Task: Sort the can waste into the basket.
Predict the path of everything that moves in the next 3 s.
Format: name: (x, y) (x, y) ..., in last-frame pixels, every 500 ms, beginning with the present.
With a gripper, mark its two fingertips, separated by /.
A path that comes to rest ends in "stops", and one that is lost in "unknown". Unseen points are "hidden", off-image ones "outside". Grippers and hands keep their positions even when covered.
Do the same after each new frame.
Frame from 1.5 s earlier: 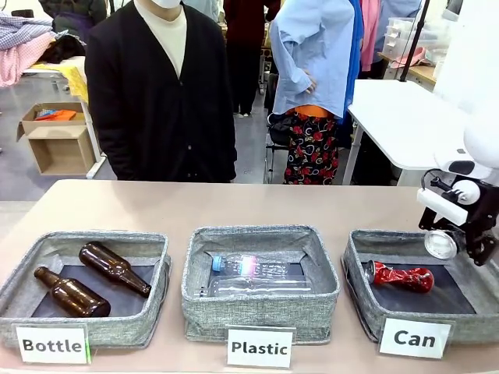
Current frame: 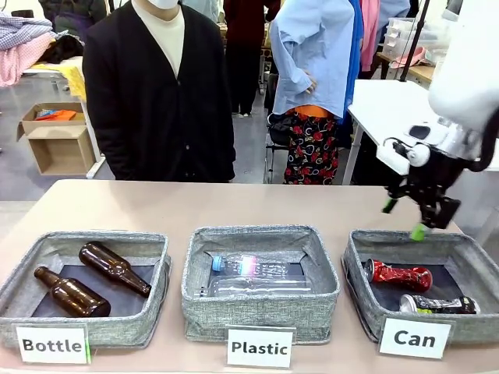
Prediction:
robot's right gripper: (390, 214)/(417, 239) (351, 195)/(374, 203) (351, 191)/(376, 193) (341, 187)/(354, 182) (343, 189)/(346, 160) stops

